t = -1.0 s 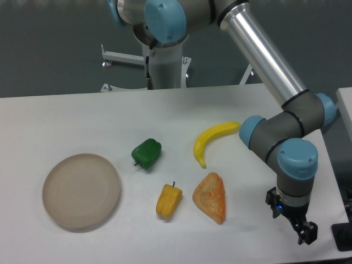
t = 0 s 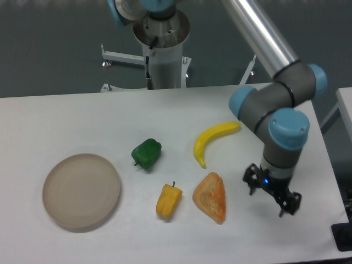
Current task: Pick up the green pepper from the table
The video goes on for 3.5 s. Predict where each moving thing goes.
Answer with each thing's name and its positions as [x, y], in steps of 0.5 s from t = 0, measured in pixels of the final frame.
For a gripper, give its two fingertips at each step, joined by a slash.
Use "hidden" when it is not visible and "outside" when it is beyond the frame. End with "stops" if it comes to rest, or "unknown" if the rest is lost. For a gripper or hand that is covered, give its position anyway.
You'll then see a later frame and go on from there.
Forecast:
green pepper: [146, 153] [146, 153] [146, 153] [146, 153] [146, 153] [145, 155] [171, 160] [197, 164]
gripper: [282, 214]/[255, 194] [242, 178]/[213, 162] [193, 155]/[169, 139] [164, 154]/[141, 139] [160, 155]/[138, 139] [152, 153]/[144, 147] [169, 158]/[162, 153] [226, 167]/[218, 162]

